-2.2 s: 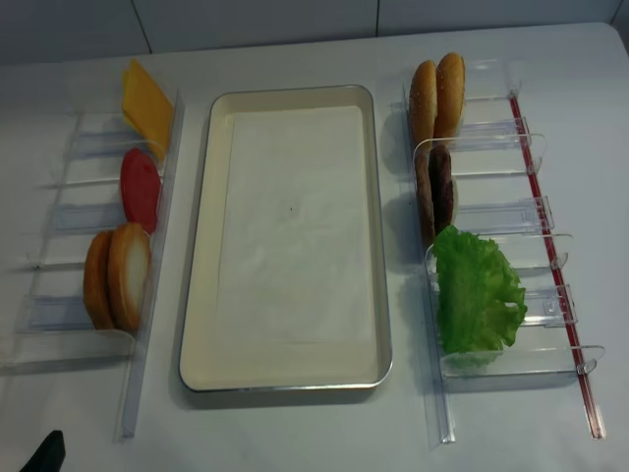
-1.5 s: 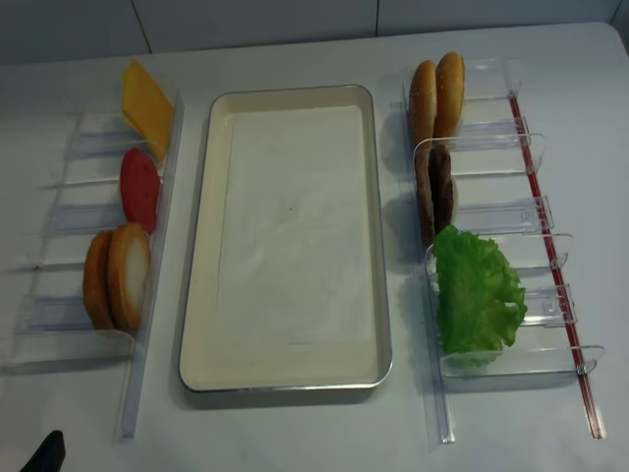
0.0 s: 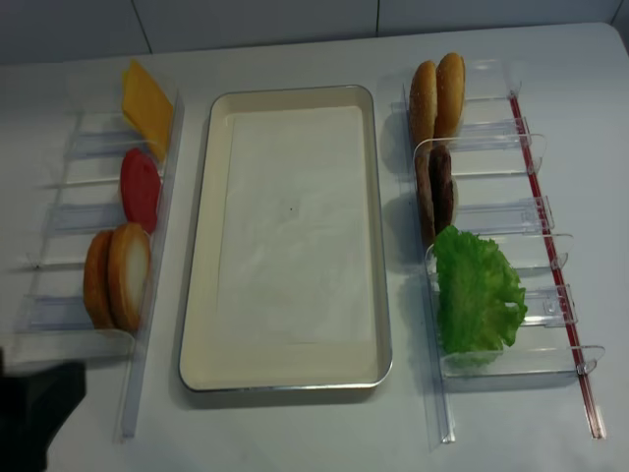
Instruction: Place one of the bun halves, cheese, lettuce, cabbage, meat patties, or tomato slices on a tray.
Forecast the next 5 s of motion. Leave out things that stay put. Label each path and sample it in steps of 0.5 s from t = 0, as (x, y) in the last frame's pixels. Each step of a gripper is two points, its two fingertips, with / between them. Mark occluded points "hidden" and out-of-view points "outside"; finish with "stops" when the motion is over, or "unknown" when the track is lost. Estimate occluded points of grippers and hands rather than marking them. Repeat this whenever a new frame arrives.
black robot gripper: (0, 351)/(81, 365) (70, 340)/(118, 340) (94, 307)/(136, 304) (103, 289)/(141, 287) (71, 293)/(112, 291) (26, 320)/(66, 317) (2, 404)/(21, 414) (0, 423)/(34, 430) (0, 437)/(51, 438) (0, 432)/(53, 438) (0, 397)/(53, 402)

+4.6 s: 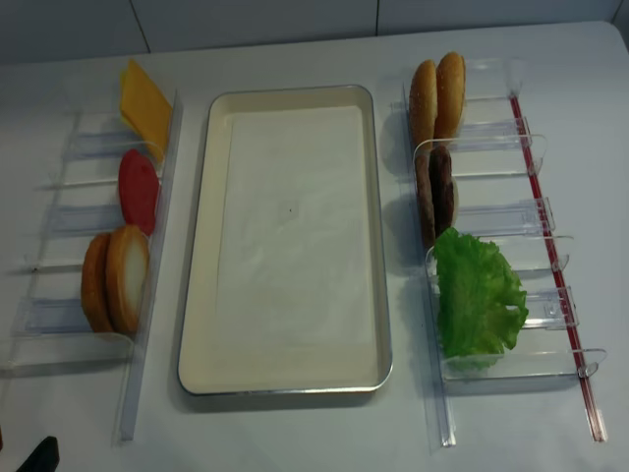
bun half with pale cut face: (129, 277) (129, 277) (129, 277) (129, 277) (129, 277) (126, 280) (170, 264) (226, 243) (281, 222) (287, 243) (293, 264)
black robot gripper: (0, 431)/(53, 438) (0, 384)/(52, 388) (40, 329)/(87, 327) (89, 280)/(128, 273) (112, 269)/(145, 266) (124, 273)/(155, 258) (162, 258)/(190, 243) (207, 236)/(231, 228) (252, 215)/(272, 212) (259, 235)/(281, 233) (267, 254)/(289, 253)

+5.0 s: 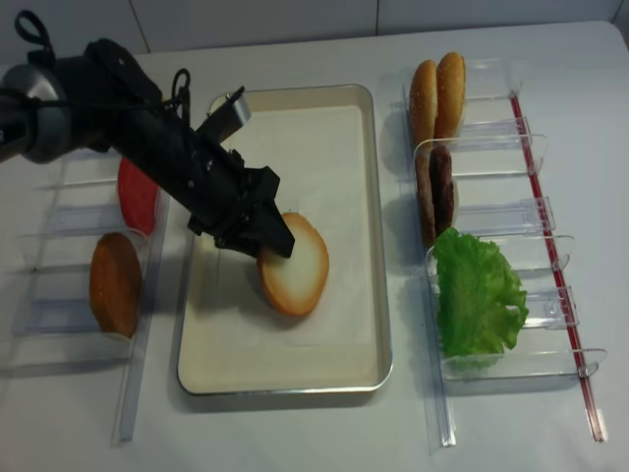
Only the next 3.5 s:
bun half with pale cut face: (293, 264) (285, 275) stops
black robot gripper: (267, 254)/(289, 253) (213, 239)/(257, 239) (140, 222)/(190, 233) (87, 311)/(135, 328) (35, 400)/(81, 422) (10, 432)/(56, 454) (4, 426)/(51, 443) (0, 423)/(48, 436)

